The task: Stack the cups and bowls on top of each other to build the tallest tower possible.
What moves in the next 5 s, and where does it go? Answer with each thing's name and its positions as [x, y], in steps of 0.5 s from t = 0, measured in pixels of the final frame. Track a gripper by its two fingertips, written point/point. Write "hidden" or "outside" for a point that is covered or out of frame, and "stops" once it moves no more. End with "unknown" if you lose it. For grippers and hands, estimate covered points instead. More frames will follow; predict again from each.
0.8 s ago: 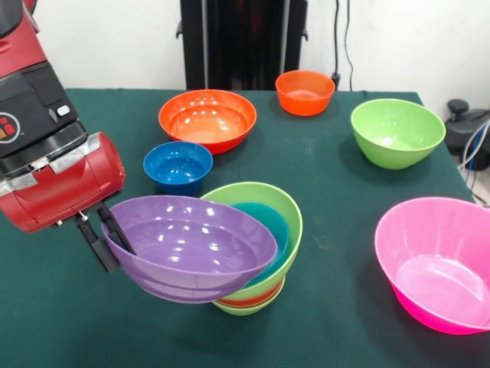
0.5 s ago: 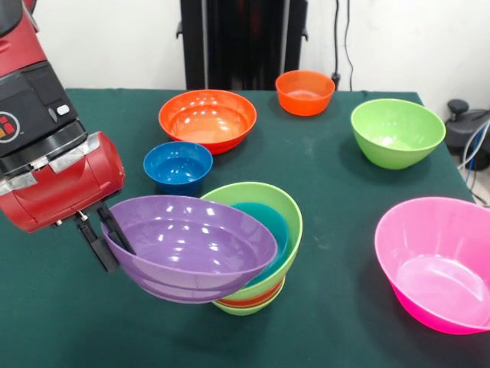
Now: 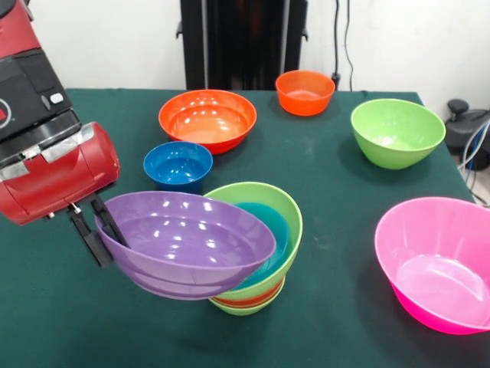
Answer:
purple bowl: [185, 245] [178, 230] [176, 223] [203, 226] [211, 228] [218, 220] [245, 203] [274, 193] [287, 182] [295, 162] [295, 149]
red and black robot gripper: [105, 264]/[131, 251] [90, 247]/[118, 233] [84, 238]/[114, 223] [113, 244]/[142, 229] [123, 246]/[151, 230] [128, 237]/[157, 222] [157, 220]/[184, 204] [188, 210]/[214, 193] [207, 201]/[232, 184] [223, 183]/[244, 167] [224, 169]/[246, 154]

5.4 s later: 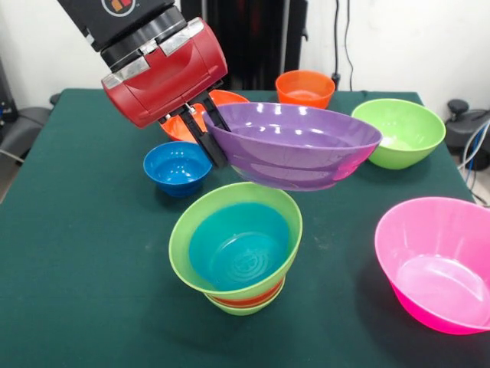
purple bowl: [292, 145] [293, 141] [283, 135] [259, 127] [216, 112] [191, 104] [198, 107] [190, 112] [156, 115] [132, 128] [123, 155]
red and black robot gripper: [220, 165]/[242, 150] [227, 162]/[247, 147] [218, 155]/[238, 141] [195, 145]/[216, 132] [152, 129]/[172, 118] [127, 119]/[147, 109] [134, 124]/[154, 113] [123, 128]/[144, 116] [86, 128]/[107, 117] [61, 140]/[83, 129] [50, 168]/[73, 157]

